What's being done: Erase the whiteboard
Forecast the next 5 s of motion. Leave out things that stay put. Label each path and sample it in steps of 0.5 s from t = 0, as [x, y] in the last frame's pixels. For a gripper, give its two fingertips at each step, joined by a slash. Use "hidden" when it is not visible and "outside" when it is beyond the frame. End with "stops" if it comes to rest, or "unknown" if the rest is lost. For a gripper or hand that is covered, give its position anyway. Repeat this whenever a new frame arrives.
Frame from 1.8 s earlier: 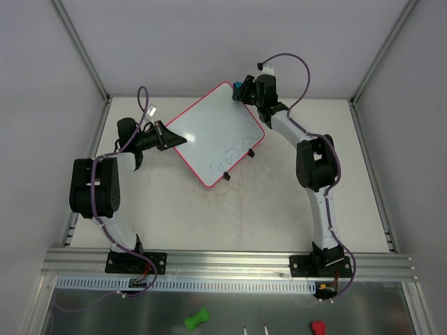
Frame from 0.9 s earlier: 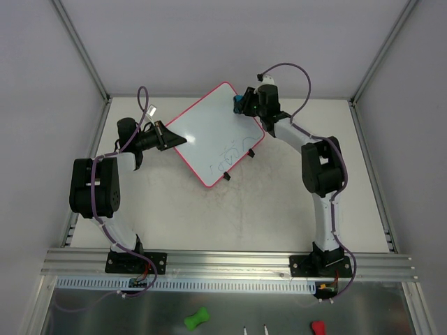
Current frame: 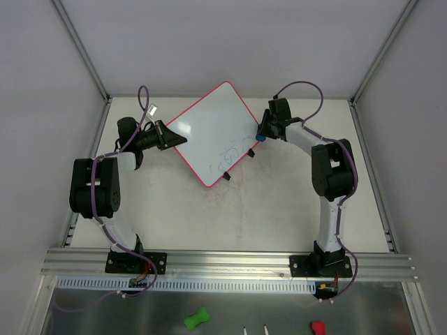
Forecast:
blue eraser: [261, 133] [273, 148] [273, 153] [264, 137] [261, 132] [254, 134] [237, 140] [216, 149] [207, 163] [206, 165] [210, 170]
robot's right gripper: [259, 133]/[264, 134] [268, 146]/[273, 147] [273, 156]/[278, 157] [261, 130]/[266, 130] [259, 133]/[264, 134] [254, 134]/[259, 135] [235, 141]/[240, 141] [215, 152]/[220, 150] [205, 164]/[210, 162] [206, 168]/[211, 165] [210, 173]/[214, 171]

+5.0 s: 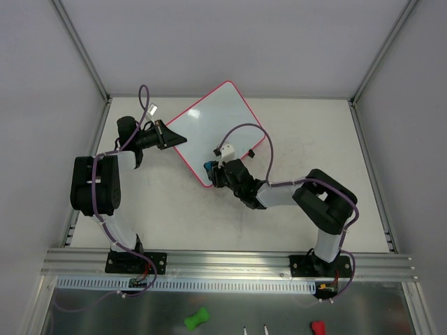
blue eraser: [210, 170] [215, 166] [223, 161] [235, 154] [242, 150] [241, 144] [233, 140] [239, 138] [240, 139] [242, 140] [233, 147]
robot's right gripper: [210, 173]/[214, 171] [212, 169]/[217, 167] [224, 160]/[229, 160] [234, 154]/[238, 155] [244, 148]/[248, 150] [239, 143]/[243, 145] [230, 140]/[235, 142] [238, 137]/[242, 139] [239, 138]/[243, 140] [241, 141]/[245, 143] [234, 145]/[238, 146]

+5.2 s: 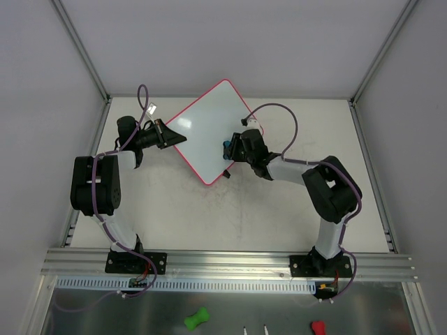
blue eraser: [228, 150] [226, 153] [236, 156] [253, 176] [256, 186] stops
robot's left gripper: [186, 138]/[187, 137] [186, 139]/[187, 138] [186, 141]/[188, 140] [186, 142]/[188, 141] [183, 143]/[186, 142] [178, 143]/[184, 142] [170, 149]/[179, 148] [158, 160]/[171, 158] [153, 163]/[171, 162] [149, 171]/[167, 167] [148, 175]/[166, 170]
robot's right gripper: [226, 151]/[230, 151] [224, 154]/[229, 153] [232, 152]/[238, 151] [255, 181]/[261, 180] [250, 188]/[265, 184] [249, 190]/[267, 185] [247, 186]/[266, 182] [247, 185]/[267, 180] [251, 172]/[275, 166] [256, 178]/[279, 172] [253, 177]/[276, 171]

